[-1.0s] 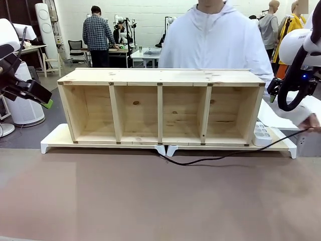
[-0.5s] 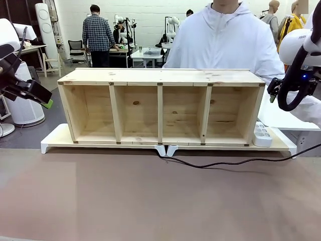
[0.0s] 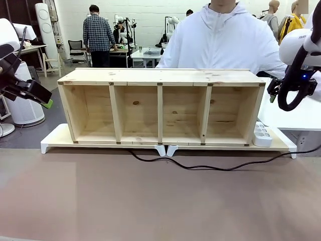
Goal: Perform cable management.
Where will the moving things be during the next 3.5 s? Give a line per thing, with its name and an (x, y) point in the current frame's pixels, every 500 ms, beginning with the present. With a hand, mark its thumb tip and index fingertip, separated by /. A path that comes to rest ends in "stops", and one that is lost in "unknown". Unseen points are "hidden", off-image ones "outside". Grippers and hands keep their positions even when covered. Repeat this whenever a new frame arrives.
black power cable with plug: (238, 167) (243, 168) (248, 168) (251, 168) stops
human hand: outside (289, 97)/(293, 101) (264, 118)/(269, 120) (260, 126)/(264, 128) (258, 128)/(261, 130) (257, 128)/(260, 130) outside outside

